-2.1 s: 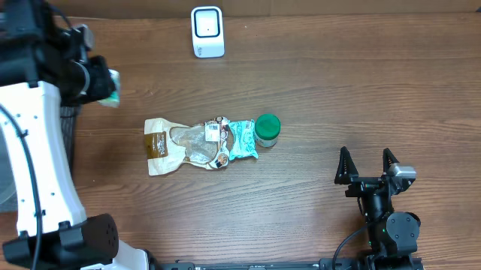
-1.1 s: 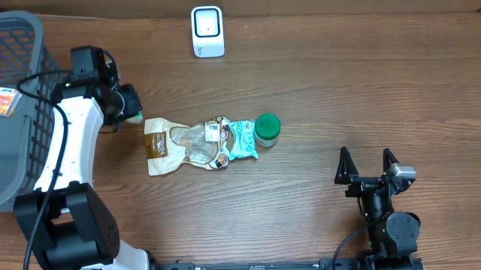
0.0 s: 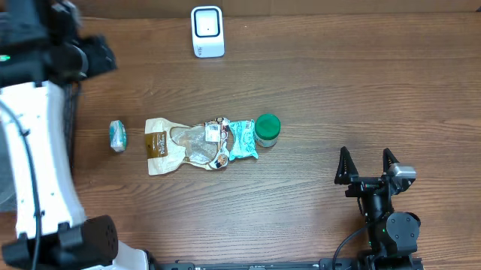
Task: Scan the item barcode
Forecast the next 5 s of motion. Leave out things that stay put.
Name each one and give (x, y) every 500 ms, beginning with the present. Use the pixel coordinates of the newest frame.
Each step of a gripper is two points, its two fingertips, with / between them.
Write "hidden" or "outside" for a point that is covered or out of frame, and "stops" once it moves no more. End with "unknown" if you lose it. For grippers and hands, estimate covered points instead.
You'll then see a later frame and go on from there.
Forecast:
robot's left gripper: (78, 61)/(107, 51) outside outside outside outside/(10, 92) outside/(11, 92) (13, 106)/(14, 106) outside outside outside/(14, 84) outside/(13, 95)

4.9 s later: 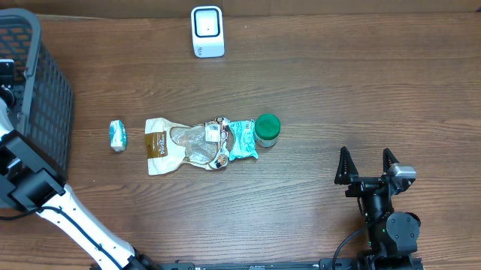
small orange packet: hidden hidden hidden (32, 54) hidden hidden (141, 125) stops
robot's left gripper: outside/(15, 93) outside outside (21, 62)/(22, 62) (132, 99)/(132, 99) (128, 119)/(150, 116) (82, 78)/(124, 73) outside/(9, 70) stops
robot's right gripper: (345, 149)/(383, 149) (345, 149)/(383, 149) (345, 149)/(383, 149) (345, 149)/(383, 149) (345, 149)/(383, 149) (345, 149)/(383, 149) (345, 149)/(383, 149) (346, 148)/(384, 148) (339, 147)/(379, 140) (334, 117)/(375, 115) (292, 96)/(320, 96)

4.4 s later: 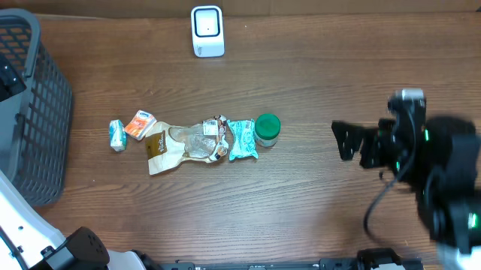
jar with green lid: (267, 130) (267, 130) (267, 130) (267, 130) (267, 130) hidden (267, 106) (267, 107) (270, 116) (273, 127) (274, 129)
robot's right gripper: (336, 126)/(377, 122) (303, 92)/(332, 92) (253, 117)/(286, 113) (253, 127)/(284, 119) (262, 133)/(283, 122) (270, 131)/(283, 115) (256, 116)/(288, 107) (257, 91)/(289, 102) (265, 106)/(285, 106) (266, 132)/(280, 116) (256, 126)/(282, 108)

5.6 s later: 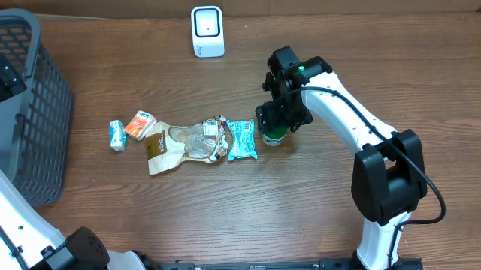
jar with green lid: (274, 129) (274, 129) (274, 129) (264, 119) (244, 94) (219, 50) (204, 12) (211, 10) (213, 10) (225, 23) (263, 59)
robot's right gripper: (262, 131)/(289, 124) (263, 131)/(289, 121) (267, 132)/(287, 124) (258, 115)/(276, 111) (250, 84)/(255, 83) (228, 62)/(244, 53) (206, 18)/(222, 3) (213, 27)/(220, 10) (215, 25)/(219, 7) (212, 26)/(217, 8) (210, 29)/(226, 13)

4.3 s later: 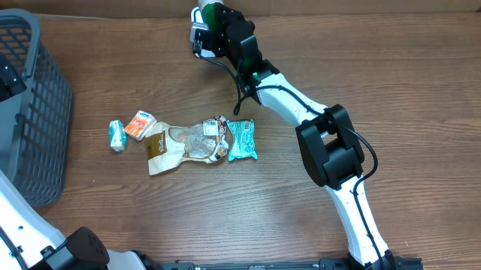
jar with green lid: (212, 11) (250, 47) (289, 83) (322, 110) (335, 109) stops
teal wipes packet: (242, 140) (242, 140) (242, 140) (242, 140) (242, 140) (242, 140) (242, 140) (242, 140) (241, 141) (251, 139) (259, 138)
robot's right gripper: (215, 25)/(218, 7) (207, 27)/(220, 9) (269, 79)/(288, 71) (325, 108)/(345, 104) (326, 108)/(348, 104) (317, 111)/(348, 106) (284, 75)/(314, 72) (242, 130)/(242, 130) (237, 144)/(237, 144) (234, 145)/(250, 144) (237, 151)/(243, 150)

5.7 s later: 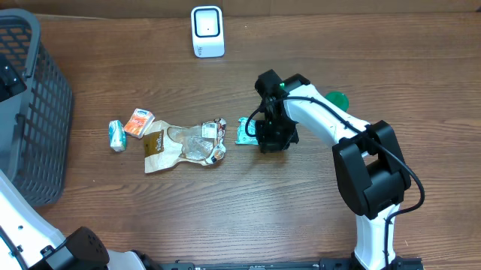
teal wipes packet: (259, 133) (259, 133) (258, 133) (252, 131) (249, 109) (237, 60) (226, 29) (221, 16) (216, 4) (226, 12) (236, 21)
robot's right gripper: (265, 151)/(270, 151) (276, 123)/(288, 124) (266, 135)/(275, 136) (264, 134)/(264, 134) (261, 97)/(261, 97) (271, 91)/(271, 91) outside outside (221, 4)/(221, 4) (222, 3)/(222, 3) (223, 7)/(223, 7)

